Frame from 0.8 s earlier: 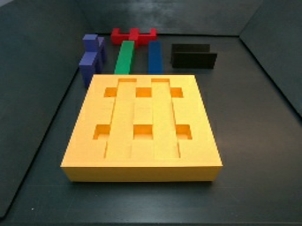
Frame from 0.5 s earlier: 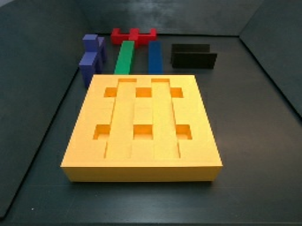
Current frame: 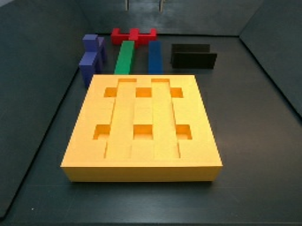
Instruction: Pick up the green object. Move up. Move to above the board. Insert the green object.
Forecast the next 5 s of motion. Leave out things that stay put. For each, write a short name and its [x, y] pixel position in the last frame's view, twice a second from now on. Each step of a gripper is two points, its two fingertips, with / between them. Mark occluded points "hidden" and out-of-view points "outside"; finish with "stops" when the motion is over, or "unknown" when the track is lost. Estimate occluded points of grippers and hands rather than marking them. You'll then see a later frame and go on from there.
green rectangular bar: [125, 60] [125, 60] [125, 60] [125, 60] [125, 60] [125, 60] [125, 61] [125, 61] [124, 61] [121, 61] [121, 51]
robot gripper: [127, 11]/[160, 12] [125, 36]/[158, 37] [117, 51]/[150, 51] [114, 55]/[145, 55] [114, 55]/[144, 55] [114, 56]/[140, 56] [116, 57]/[136, 58] [118, 59]/[132, 59] [117, 59]/[132, 59] [114, 59]/[129, 59] [114, 48]/[131, 49]

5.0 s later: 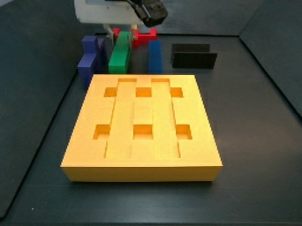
green rectangular bar: [121, 51] hidden hidden hidden hidden hidden [127, 17] [124, 50] [121, 83] [116, 98] [115, 108]
robot gripper: [114, 48]/[131, 49] outside outside outside outside outside outside outside [108, 82]/[134, 81] [105, 90]/[130, 90] [104, 99]/[128, 98]

